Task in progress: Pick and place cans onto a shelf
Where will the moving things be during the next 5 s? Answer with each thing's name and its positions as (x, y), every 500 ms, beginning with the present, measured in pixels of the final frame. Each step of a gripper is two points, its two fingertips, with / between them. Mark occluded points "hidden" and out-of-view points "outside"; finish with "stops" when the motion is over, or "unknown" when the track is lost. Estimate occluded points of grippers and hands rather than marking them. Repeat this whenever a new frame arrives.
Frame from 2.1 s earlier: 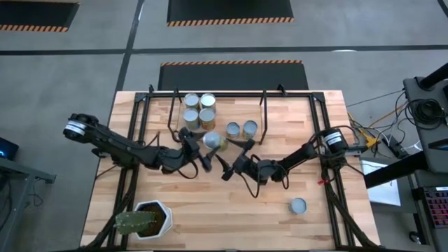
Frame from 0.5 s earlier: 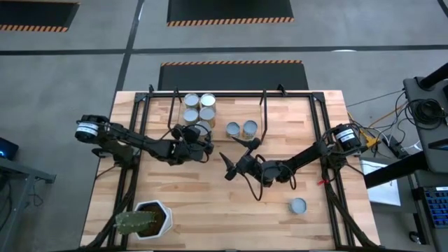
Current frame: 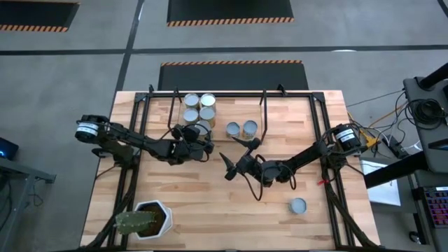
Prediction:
robot's left gripper: (198, 124)/(210, 130) (197, 123)/(211, 131) (199, 125)/(212, 135) (194, 122)/(207, 131) (196, 121)/(208, 130) (195, 121)/(208, 129) (192, 119)/(204, 127) (193, 115)/(206, 125) (187, 114)/(200, 125) (179, 112)/(192, 125) (189, 142)/(195, 160)
robot's right gripper: (220, 152)/(232, 137) (220, 152)/(232, 137) (220, 152)/(232, 137) (221, 153)/(231, 138) (216, 174)/(219, 158) (205, 161)/(206, 158) (206, 152)/(206, 152) (205, 148)/(205, 148) (205, 142)/(205, 142) (203, 147)/(203, 147) (218, 140)/(218, 140)

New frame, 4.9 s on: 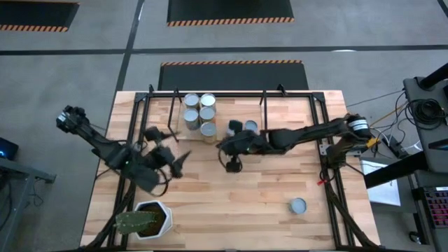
robot's left gripper: (182, 131)/(191, 148) (192, 163)/(193, 183) (187, 155)/(189, 176) (187, 153)/(189, 173) (186, 150)/(190, 170) stops
robot's right gripper: (216, 145)/(216, 145) (217, 132)/(217, 132) (218, 133)/(218, 133) (215, 132)/(215, 132) (219, 135)/(219, 135) (260, 169)/(260, 169) (298, 197)/(298, 197) (294, 203)/(304, 197) (294, 211)/(309, 202) (292, 207)/(302, 201) (247, 179)/(256, 171)

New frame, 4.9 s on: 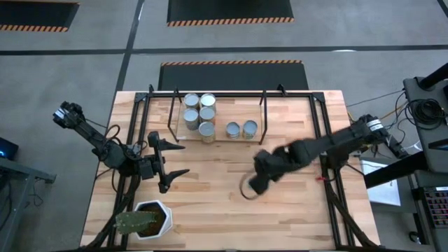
short silver can: hidden (230, 131) (241, 103) (237, 105) (240, 112) (240, 115) (237, 115) (234, 115) stops
robot's right gripper: (256, 187)/(266, 179) (231, 139)/(237, 126) (238, 107)/(244, 97) (233, 109)/(239, 100) (232, 114)/(239, 104) (236, 110)/(240, 103) (241, 111)/(241, 111) (236, 111)/(236, 111) stops

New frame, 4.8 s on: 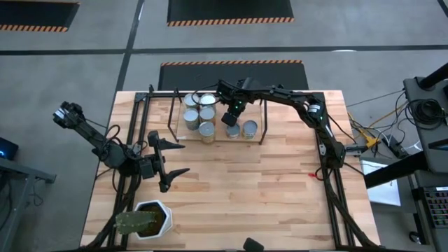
robot's left gripper: (185, 148)/(190, 168) (185, 148)/(190, 168) (186, 149)/(190, 169) (185, 146)/(190, 166) (212, 180)/(207, 200) (204, 175)/(203, 178) (193, 149)/(193, 149) (178, 144)/(178, 144) (172, 148)/(172, 148) (175, 148)/(175, 148) (176, 146)/(176, 146)
robot's right gripper: (234, 112)/(234, 112) (233, 111)/(233, 111) (232, 111)/(232, 111) (236, 147)/(236, 147) (259, 156)/(259, 156) (274, 152)/(274, 152) (277, 147)/(277, 147) (286, 145)/(286, 145) (286, 149)/(286, 149) (285, 161)/(285, 161) (282, 158)/(282, 158)

